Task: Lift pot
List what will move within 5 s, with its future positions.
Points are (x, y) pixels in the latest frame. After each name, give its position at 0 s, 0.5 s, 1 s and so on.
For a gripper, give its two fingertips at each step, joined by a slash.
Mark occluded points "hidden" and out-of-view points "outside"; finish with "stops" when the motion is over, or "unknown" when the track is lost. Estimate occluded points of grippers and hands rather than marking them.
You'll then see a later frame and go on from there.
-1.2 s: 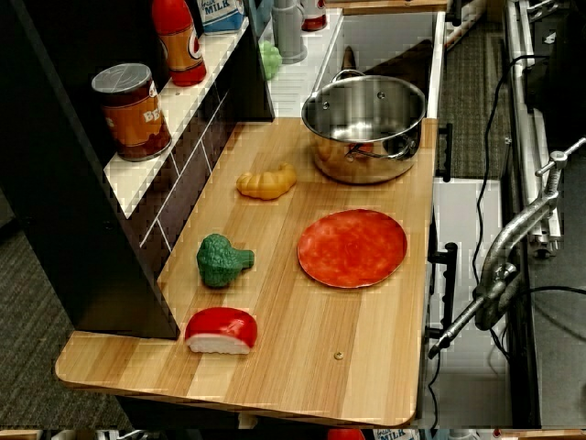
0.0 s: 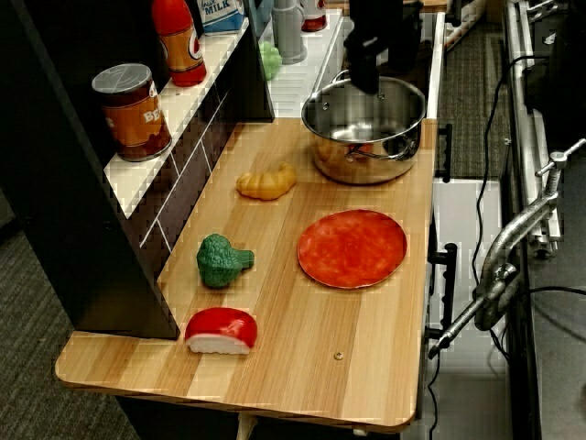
steel pot: (363, 128) (363, 128) (363, 128) (363, 128) (363, 128) (363, 128) (363, 128) (363, 128) (364, 127) (367, 123) (350, 137)
black robot gripper: (369, 93)/(401, 73) (379, 94)/(414, 75) (389, 95)/(428, 76) (396, 95)/(439, 77) (392, 90)/(441, 76) (388, 89)/(442, 79) (389, 104)/(441, 96) (392, 108)/(442, 102) (396, 115)/(438, 111) (403, 128)/(426, 126) (392, 133)/(406, 128)

